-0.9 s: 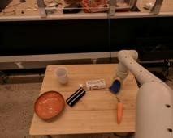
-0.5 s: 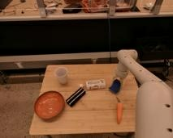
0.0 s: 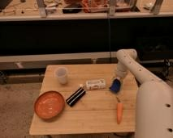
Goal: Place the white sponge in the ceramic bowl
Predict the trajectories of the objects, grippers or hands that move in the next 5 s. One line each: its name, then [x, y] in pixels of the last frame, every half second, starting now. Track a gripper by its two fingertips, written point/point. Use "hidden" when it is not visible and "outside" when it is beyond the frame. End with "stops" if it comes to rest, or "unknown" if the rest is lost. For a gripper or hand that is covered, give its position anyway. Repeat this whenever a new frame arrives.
blue and white sponge: [115, 86] [115, 86] [113, 85] [111, 85] [109, 85] [106, 85] [103, 85] [97, 86] [89, 86] [82, 88] [75, 90]
robot's right gripper: [118, 86]/[114, 84] [118, 86]/[113, 83] [114, 84]/[113, 83] [114, 84]/[111, 83] [108, 83]/[107, 83] [104, 83]/[104, 83] [102, 83]/[101, 83] [96, 83]/[95, 83] [88, 84]/[87, 84] [82, 85]/[81, 86] [74, 87]/[73, 87]

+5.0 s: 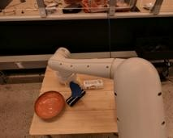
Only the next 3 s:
blue and white sponge: [75, 90] [73, 92] [70, 95] [67, 97] [65, 99] [63, 100] [62, 100]
robot's right gripper: [74, 87]/[73, 87] [71, 90]/[70, 90] [68, 92]/[67, 92] [65, 94]/[64, 94] [62, 96]/[61, 96] [62, 96]/[58, 98] [65, 95]/[53, 101]

